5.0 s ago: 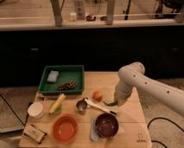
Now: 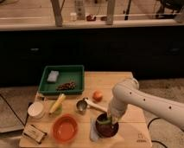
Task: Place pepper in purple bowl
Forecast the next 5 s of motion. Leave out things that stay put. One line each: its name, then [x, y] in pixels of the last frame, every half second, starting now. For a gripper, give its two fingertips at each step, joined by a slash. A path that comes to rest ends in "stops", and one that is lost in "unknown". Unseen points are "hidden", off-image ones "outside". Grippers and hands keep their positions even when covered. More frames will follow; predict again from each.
robot's right gripper: [114, 125]/[108, 118] [113, 124]/[109, 119] [112, 123]/[110, 120] [112, 124]/[110, 121] [112, 124]/[109, 121] [112, 124]/[110, 121] [113, 125]/[110, 121] [112, 124]/[110, 121] stops

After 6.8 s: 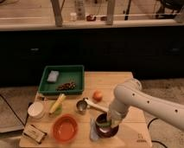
green pepper: [106, 124] [104, 125] [101, 133] [104, 130] [104, 128] stops
robot's right gripper: [113, 129]/[108, 120] [116, 135]/[103, 115] [115, 135]/[102, 115] [116, 135]/[102, 115] [116, 135]/[102, 115] [116, 134]/[102, 115] stops

